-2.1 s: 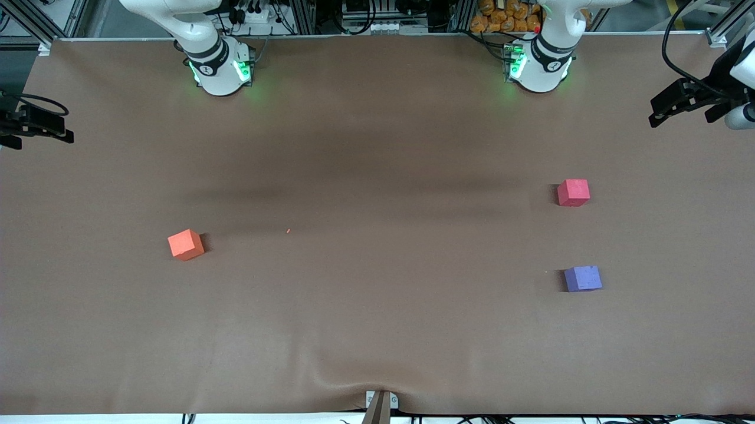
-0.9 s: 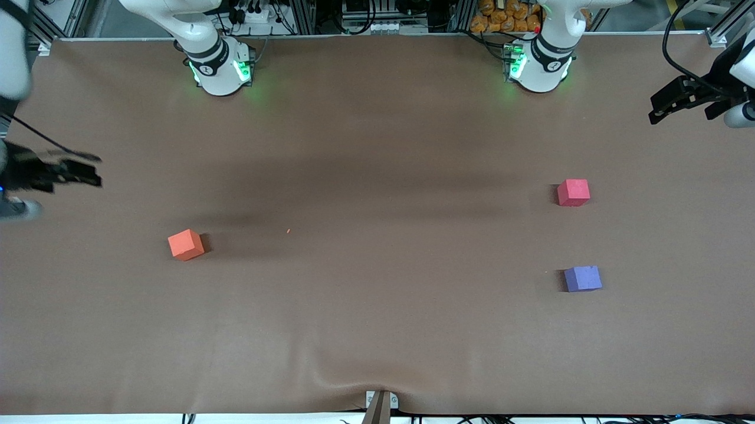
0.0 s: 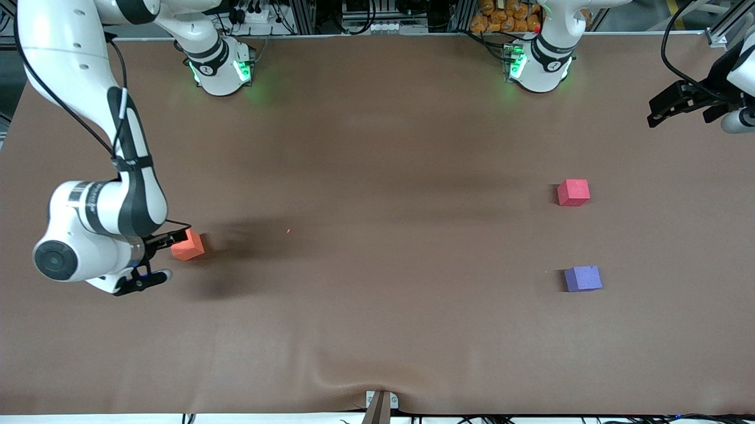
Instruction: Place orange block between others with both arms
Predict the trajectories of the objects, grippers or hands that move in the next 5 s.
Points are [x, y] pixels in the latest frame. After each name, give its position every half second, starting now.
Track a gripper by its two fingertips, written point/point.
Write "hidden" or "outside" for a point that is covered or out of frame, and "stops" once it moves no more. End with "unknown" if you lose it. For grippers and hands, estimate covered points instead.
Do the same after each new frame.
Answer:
orange block: [185, 244] [185, 244] [189, 245] [193, 252] [197, 260] [259, 250] [339, 223] [380, 202] [389, 198] stops
robot's right gripper: [150, 247]/[182, 237] [165, 247]/[195, 237] [171, 252]/[200, 239] [173, 255]/[199, 241] [178, 262]/[196, 252] [245, 259]/[263, 253] [334, 224]/[353, 223] [373, 202]/[392, 203] [378, 200]/[402, 201] [371, 208]/[402, 210] [306, 185]/[342, 187]

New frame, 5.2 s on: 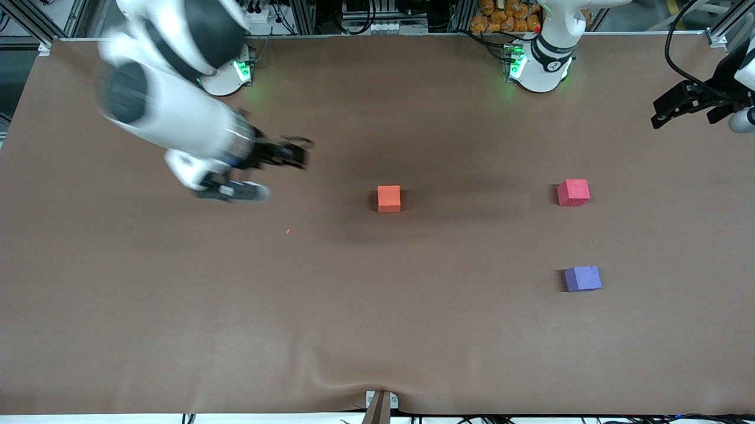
robot's left gripper: [655, 125]/[707, 119] [624, 135]/[672, 133] [517, 164]/[561, 167] [401, 196]/[438, 194] [370, 205]/[403, 202] [373, 206]/[404, 204] [377, 203]/[407, 200] [376, 199]/[405, 196] [384, 199]/[402, 198] [444, 214]/[465, 212] [548, 217]/[570, 216]
robot's right gripper: [265, 165]/[304, 165] [108, 144]/[152, 142] [26, 139]/[78, 134] [11, 138]/[64, 134] [6, 137]/[59, 134] [13, 138]/[64, 134] stops

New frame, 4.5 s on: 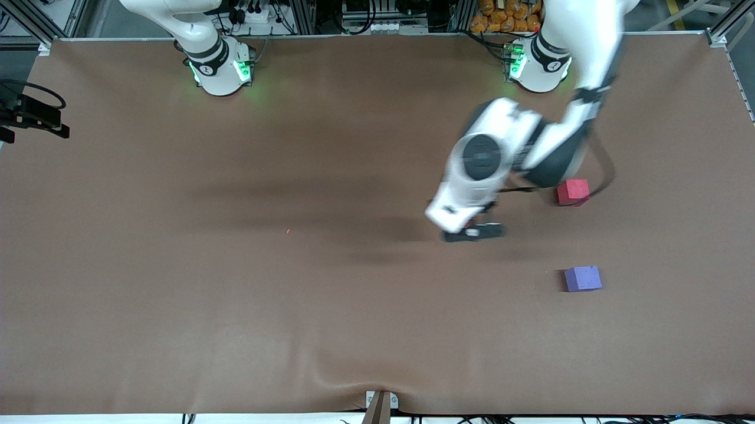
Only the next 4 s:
robot's left gripper: [446, 214]/[467, 212] [550, 218]/[571, 216] [585, 230]/[605, 230] [578, 236]/[597, 237] [574, 235]/[593, 237] [573, 245]/[607, 245] [613, 237]/[658, 236] [643, 215]/[696, 213] [640, 171]/[695, 169]

